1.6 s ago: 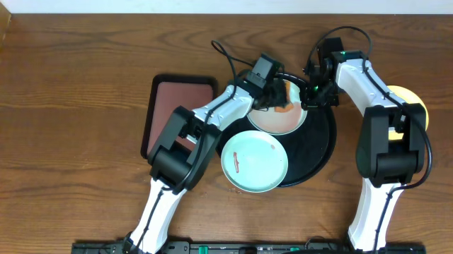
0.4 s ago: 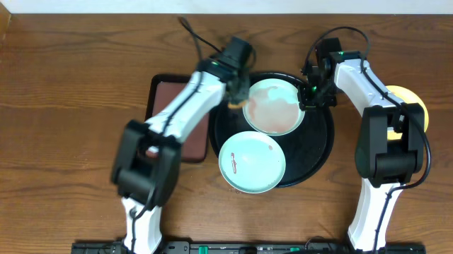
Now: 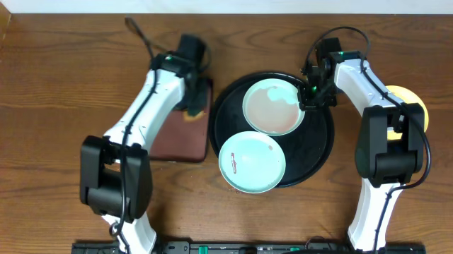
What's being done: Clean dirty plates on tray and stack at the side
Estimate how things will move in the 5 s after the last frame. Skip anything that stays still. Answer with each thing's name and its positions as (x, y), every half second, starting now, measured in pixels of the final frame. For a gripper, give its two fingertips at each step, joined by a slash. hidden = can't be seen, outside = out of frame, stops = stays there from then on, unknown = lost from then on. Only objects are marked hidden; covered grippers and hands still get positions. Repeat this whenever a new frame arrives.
light green plate: (274, 107) (252, 98) (229, 90) (207, 81) (200, 77) (193, 73) (191, 72) (195, 74) (193, 75) (215, 78) (359, 56)
green and orange sponge: (194, 105) (189, 113) (185, 121) (180, 128) stops
robot's left gripper: (190, 103)/(191, 103) (167, 112)/(183, 109) (146, 94)/(177, 89) (139, 105)/(172, 100) (125, 110)/(162, 104) stops
robot's right gripper: (303, 110)/(303, 110) (300, 108)/(304, 109) (297, 95)/(297, 95) (233, 66)/(233, 66) (211, 65)/(211, 65) (207, 57)/(207, 57) (207, 55)/(207, 55) (209, 54)/(209, 54) (211, 59)/(211, 59) (244, 64)/(244, 64) (391, 73)/(391, 73)

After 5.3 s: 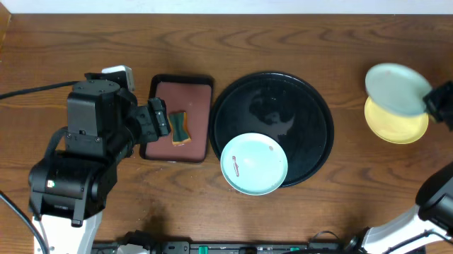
light green plate: (399, 90) (396, 113) stops
light green plate: (254, 164) (254, 164) (254, 164) (254, 164) (267, 130) (273, 120) stops
robot's left gripper: (125, 110)/(163, 104) (125, 110)/(163, 104) (125, 110)/(163, 104) (125, 110)/(163, 104) (128, 109)/(165, 103) (150, 117)/(180, 113) (172, 129)/(185, 127) (174, 132)/(187, 128) (177, 121)/(179, 120) (162, 128)/(181, 124) (177, 148)/(185, 145)
robot's right gripper: (428, 110)/(428, 110) (421, 120)/(427, 129) (335, 96)/(348, 99) (281, 159)/(284, 158) (295, 124)/(295, 124) (304, 119)/(304, 119) (303, 118)/(303, 118) (297, 120)/(306, 119) stops

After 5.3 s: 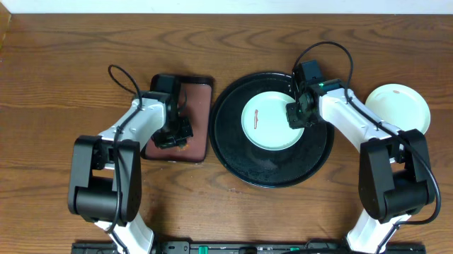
green and orange sponge: (178, 136) (178, 135) (178, 133) (185, 121) (222, 86) (249, 99) (276, 111) (281, 115) (272, 113) (265, 124) (251, 111)
robot's left gripper: (180, 142)/(182, 142) (171, 126)/(182, 124) (178, 135)/(180, 135) (180, 115)/(181, 115) (222, 86)/(223, 86) (273, 104)/(274, 104) (290, 119)/(292, 119) (253, 112)/(255, 112) (263, 111)/(265, 110) (273, 129)/(274, 129) (246, 108)/(247, 108)
robot's right gripper: (293, 121)/(304, 120) (293, 122)/(305, 120) (301, 115)/(313, 116) (303, 114)/(312, 114) (300, 118)/(300, 118) stops

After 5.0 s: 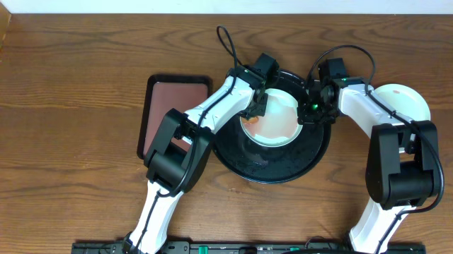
light green plate: (271, 118) (271, 118) (271, 120) (272, 120) (271, 116) (227, 91) (190, 89) (187, 86) (190, 81) (192, 78) (194, 74)
green and orange sponge: (251, 111) (250, 108) hidden (171, 124) stops
robot's left gripper: (246, 108)/(247, 109) (245, 99)/(247, 99) (193, 69)/(194, 70) (165, 115)/(177, 111) (142, 90)/(167, 80) (129, 100)/(159, 89) (125, 103)/(159, 90) stops
robot's right gripper: (300, 121)/(300, 121) (300, 121)/(300, 121) (301, 122)/(301, 122) (301, 122)/(301, 122) (300, 119)/(300, 119) (260, 69)/(260, 69) (207, 72)/(207, 72) (206, 67)/(206, 67) (207, 61)/(207, 61) (206, 56)/(206, 56) (212, 56)/(212, 56)

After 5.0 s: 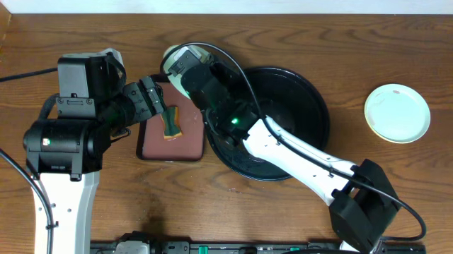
light green plate: (194, 74) (192, 72) (192, 71) (248, 60) (304, 48) (411, 80) (412, 109) (397, 111) stops
robot's right gripper: (212, 55)/(212, 55) (215, 51)/(215, 51) (205, 52)/(205, 52) (213, 60)/(213, 60) (321, 51)/(321, 51) (443, 103)/(443, 103) (429, 135)/(429, 135) (418, 98)/(428, 112) (335, 93)/(367, 89) (328, 141)/(366, 130) (336, 150)/(379, 139)

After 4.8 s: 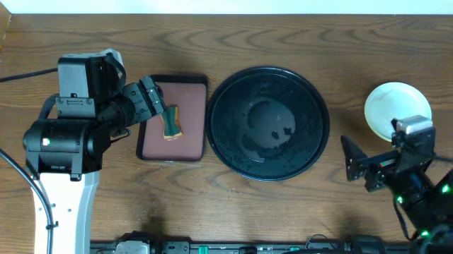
robot's left gripper: (125, 104)/(160, 91) (125, 104)/(159, 91) (125, 104)/(159, 91) (125, 104)/(159, 91) (124, 105)/(159, 91) (101, 109)/(136, 98) (107, 136)/(139, 129) (116, 143)/(146, 136) (125, 148)/(153, 141) stops
robot's right gripper: (343, 134)/(389, 121) (330, 153)/(372, 144) (327, 147)/(366, 139) stops

